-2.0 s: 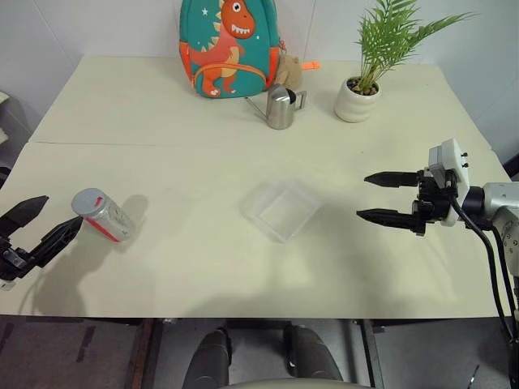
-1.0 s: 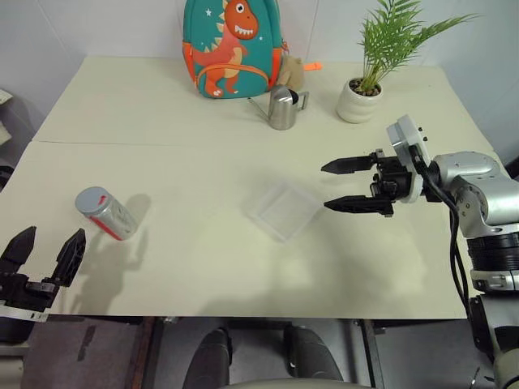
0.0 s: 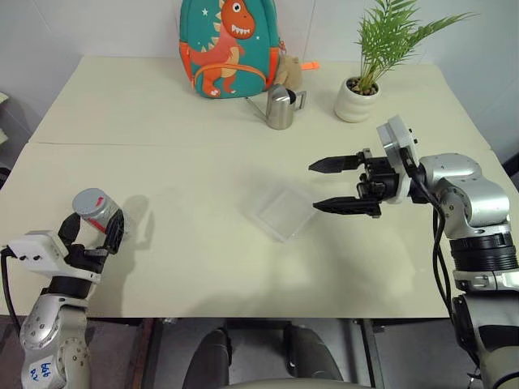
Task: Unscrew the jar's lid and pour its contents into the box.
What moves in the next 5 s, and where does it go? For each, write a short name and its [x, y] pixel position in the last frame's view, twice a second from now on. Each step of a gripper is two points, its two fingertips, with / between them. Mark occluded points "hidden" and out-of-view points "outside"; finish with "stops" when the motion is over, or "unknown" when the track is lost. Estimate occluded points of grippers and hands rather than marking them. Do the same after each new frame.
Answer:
silver jar with red stripe: [105, 216] [106, 216] [124, 199] [198, 171] [221, 177] [235, 183] [240, 186] [245, 189] [250, 206] [246, 207] [245, 207]
grey lid with red arrow: [89, 203] [91, 203] [109, 184] [191, 150] [217, 157] [232, 163] [238, 166] [242, 168] [249, 186] [245, 186] [243, 188]
left gripper: [78, 212]/[121, 209] [89, 209]/[123, 206] [112, 193]/[142, 191] [197, 157]/[215, 171] [222, 162]/[234, 181] [235, 168]/[243, 191] [241, 170]/[247, 195] [247, 173]/[252, 199] [259, 187]/[261, 218] [254, 188]/[256, 220] [252, 190]/[253, 222]
right gripper: [308, 168]/[312, 205] [311, 167]/[314, 204] [302, 160]/[299, 198] [266, 141]/[242, 176] [255, 138]/[227, 171] [249, 142]/[220, 174] [247, 143]/[217, 173] [240, 152]/[222, 178] [237, 168]/[230, 203] [231, 169]/[225, 217] [229, 158]/[221, 209]

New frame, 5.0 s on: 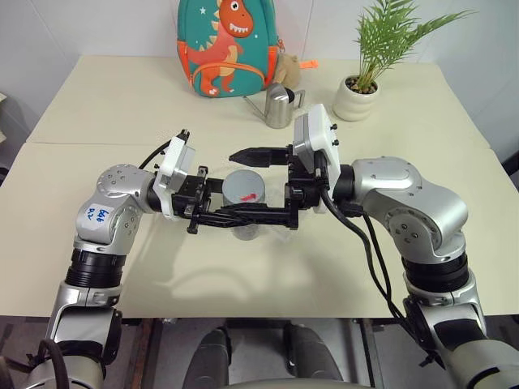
left gripper: [252, 190]/[253, 222] [253, 188]/[255, 221] [252, 185]/[254, 216] [251, 185]/[253, 214] stops
right gripper: [229, 158]/[221, 209] [218, 154]/[208, 204] [235, 151]/[224, 200] [257, 136]/[243, 185] [240, 142]/[224, 188] [223, 150]/[204, 195] [221, 152]/[204, 199] [232, 148]/[216, 193] [258, 147]/[241, 191] [278, 142]/[260, 185] [255, 130]/[237, 176]

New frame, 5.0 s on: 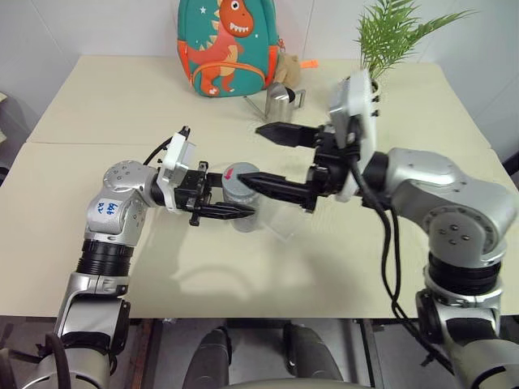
grey lid with red arrow: [242, 180] [243, 181] [242, 180] [242, 181] [243, 180] [244, 180] [244, 180] [244, 180] [244, 180] [253, 153] [262, 126]
left gripper: [252, 181]/[255, 211] [253, 182]/[256, 213] [252, 182]/[255, 212] [253, 182]/[255, 211] [253, 182]/[255, 211] [254, 182]/[255, 211] [254, 182]/[255, 211] [254, 182]/[255, 211] [254, 182]/[255, 211] [254, 186]/[255, 215] [254, 191]/[255, 218]
right gripper: [255, 130]/[237, 176] [230, 145]/[212, 191] [233, 146]/[215, 191] [242, 150]/[225, 195] [243, 153]/[228, 199] [242, 156]/[230, 201] [243, 152]/[230, 199] [241, 160]/[231, 198] [241, 160]/[231, 198] [251, 132]/[239, 171] [261, 104]/[247, 145]

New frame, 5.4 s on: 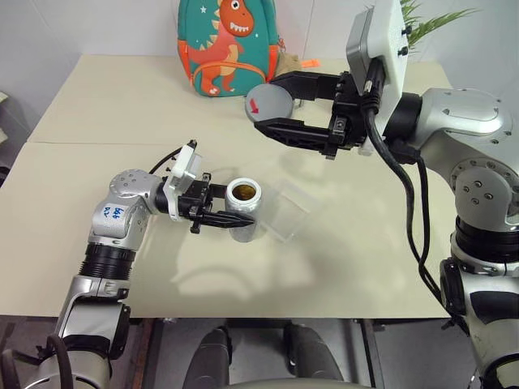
silver jar with red stripe: [243, 210] [212, 168] [215, 146] [240, 152] [268, 162] [287, 159] [309, 149] [330, 139] [330, 139] [329, 138] [262, 98]
grey lid with red arrow: [269, 105] [345, 170] [368, 203] [373, 208] [376, 210] [378, 210] [379, 210] [379, 211] [378, 210] [377, 209] [374, 207]
left gripper: [254, 195]/[255, 221] [222, 154]/[226, 177] [224, 133]/[229, 155] [242, 142]/[255, 156] [262, 157]/[284, 160] [283, 158]/[303, 163] [308, 148]/[323, 158] [332, 138]/[342, 152] [332, 139]/[341, 155] [331, 138]/[338, 155] [256, 88]/[276, 106]
right gripper: [268, 82]/[254, 124] [345, 158]/[331, 177] [373, 194]/[353, 209] [373, 195]/[353, 217] [370, 191]/[351, 220] [368, 193]/[350, 224] [364, 192]/[346, 222] [360, 191]/[341, 221] [362, 186]/[343, 216] [363, 180]/[345, 211] [363, 180]/[346, 212]

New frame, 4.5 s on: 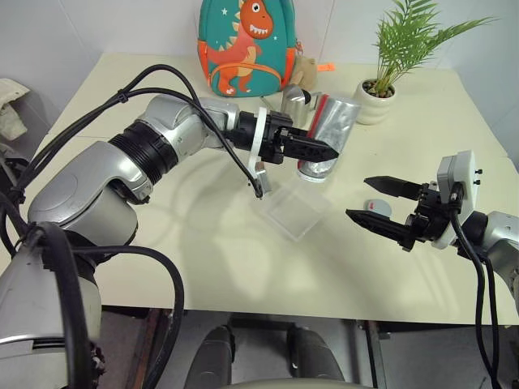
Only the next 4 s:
silver jar with red stripe: [329, 138] [262, 98] [221, 104] [249, 117] [305, 128] [295, 122] [258, 101] [231, 142] [224, 164]
small brown pellet: hidden hidden hidden hidden [307, 169] [298, 202] [292, 208] stops
left gripper: [331, 138]/[338, 155] [256, 88]/[276, 106] [213, 90]/[236, 106] [248, 109]/[264, 128] [311, 127]/[322, 137] [295, 120]/[308, 134] [252, 94]/[271, 111] [223, 134]/[244, 142] [212, 150]/[245, 163]

